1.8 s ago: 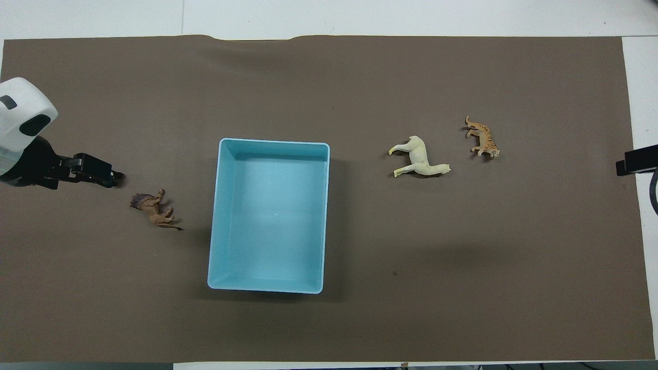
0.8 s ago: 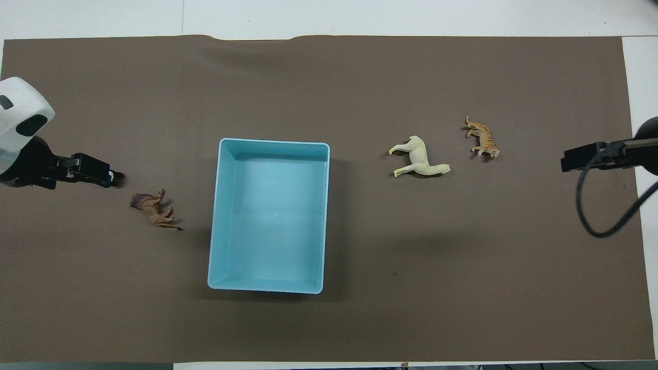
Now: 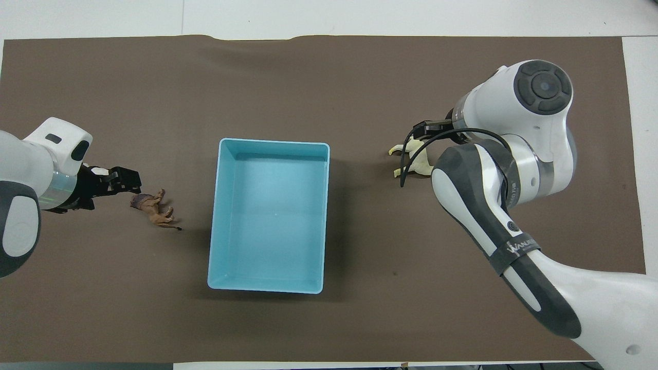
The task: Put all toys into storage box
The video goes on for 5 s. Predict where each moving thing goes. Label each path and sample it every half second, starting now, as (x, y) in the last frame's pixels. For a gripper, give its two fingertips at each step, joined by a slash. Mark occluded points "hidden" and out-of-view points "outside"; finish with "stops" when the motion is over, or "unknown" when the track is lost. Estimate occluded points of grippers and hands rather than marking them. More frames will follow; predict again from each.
brown toy lion: (154, 209) (154, 209) (154, 209) (154, 209) (144, 195) (182, 181) (243, 191) (273, 213) (273, 213) hidden hidden
cream toy horse: (418, 158) (418, 158) (418, 158) (420, 157) (425, 143) (428, 131) (429, 125) (426, 125) (421, 125) hidden hidden
robot's left gripper: (134, 187)/(91, 202) (142, 179)/(113, 204) (142, 172)/(127, 206) (148, 185)/(136, 218) (144, 188)/(139, 203) (157, 134)/(149, 153) (247, 170)/(236, 186) (195, 157)/(167, 191) (106, 151)/(91, 188) (100, 154)/(88, 189) (107, 154)/(96, 188)
robot's right gripper: (461, 134)/(422, 135) (433, 145)/(397, 150) (434, 154)/(399, 159) (426, 156)/(410, 158) (437, 144)/(420, 148) (447, 128)/(427, 130) (451, 125)/(431, 128) (447, 126)/(427, 128) (330, 163)/(310, 162) (278, 175)/(261, 172) (305, 170)/(265, 161)

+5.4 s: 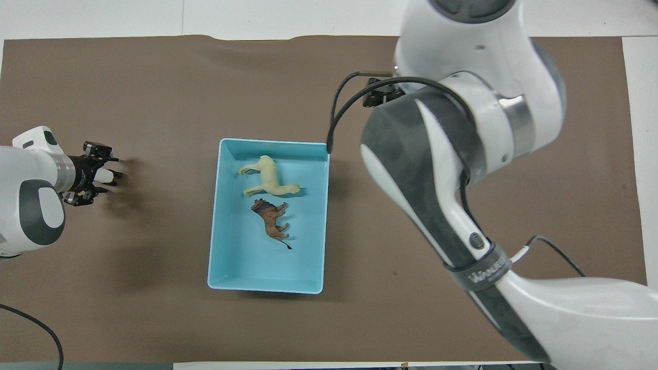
brown toy lion: (270, 219) (270, 219) (270, 219) (270, 219) (271, 225) (271, 228) (271, 228) hidden hidden hidden (272, 232)
black and white toy panda: (105, 177) (97, 172) (122, 140) hidden (288, 201) (288, 201) (288, 201) hidden hidden hidden (288, 201)
orange toy tiger: hidden (482, 139) (482, 139) (482, 139) (482, 138) (482, 138) hidden hidden hidden (247, 198) (247, 198)
robot's left gripper: (112, 157)/(101, 188) (105, 166)/(101, 176) (148, 142)/(148, 142) (252, 191)/(245, 199) (229, 164)/(200, 194) (144, 156)/(100, 173) (130, 156)/(83, 165) (128, 163)/(81, 168) (127, 162)/(79, 166) (128, 163)/(80, 167) (131, 167)/(83, 170)
robot's right gripper: (423, 115)/(373, 110) (499, 113)/(456, 116) (519, 136)/(482, 145) (508, 133)/(472, 141) (499, 134)/(471, 141) (487, 135)/(475, 138) (443, 122)/(428, 123) (309, 154)/(293, 151) (271, 182)/(249, 178) (337, 142)/(294, 129) (513, 77)/(459, 76)

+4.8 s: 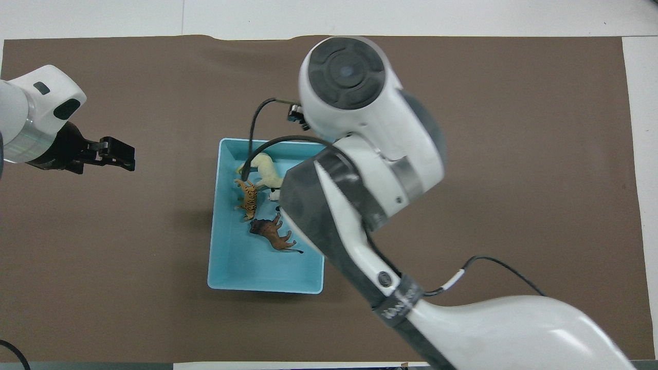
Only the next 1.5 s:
robot's right gripper: (431, 99)/(379, 91) (592, 90)/(535, 89) outside/(609, 152) outside/(615, 163)

